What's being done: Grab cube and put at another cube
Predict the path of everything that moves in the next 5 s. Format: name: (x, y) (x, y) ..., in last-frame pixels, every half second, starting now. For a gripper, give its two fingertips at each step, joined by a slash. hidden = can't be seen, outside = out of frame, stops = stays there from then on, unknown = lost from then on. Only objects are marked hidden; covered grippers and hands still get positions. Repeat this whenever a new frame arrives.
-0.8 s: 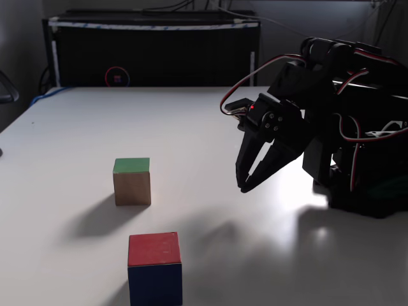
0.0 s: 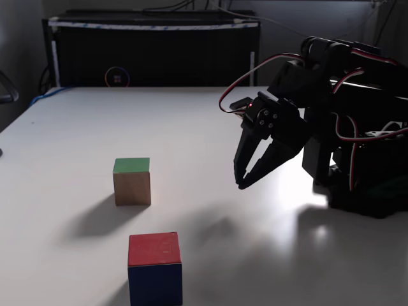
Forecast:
wooden cube with green top: (132, 182) (132, 182) (132, 182) (132, 182) (132, 182) (132, 181) (132, 181) (131, 181) (139, 158) (155, 140) (185, 159)
black robot gripper: (238, 184)/(240, 188) (234, 177)/(237, 182) (185, 112)/(215, 132) (124, 103)/(178, 127) (108, 139)/(168, 153) (107, 155)/(163, 165) (109, 167)/(158, 173) (111, 178)/(153, 181) (115, 157)/(160, 164) (126, 137)/(177, 147) (150, 159)/(209, 156)

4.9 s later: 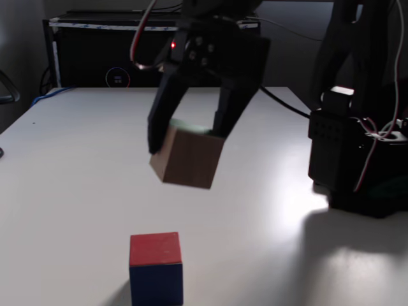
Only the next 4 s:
wooden cube with green top: (187, 153) (175, 182) (162, 211) (159, 217) (156, 223) (154, 228) stops
black robot gripper: (152, 153)/(211, 150) (139, 183)/(200, 179) (126, 214)/(190, 208) (115, 213)/(188, 210) (104, 213)/(187, 211) (105, 209)/(189, 209) (154, 193)/(207, 195) (202, 177)/(226, 181) (231, 167)/(237, 172)

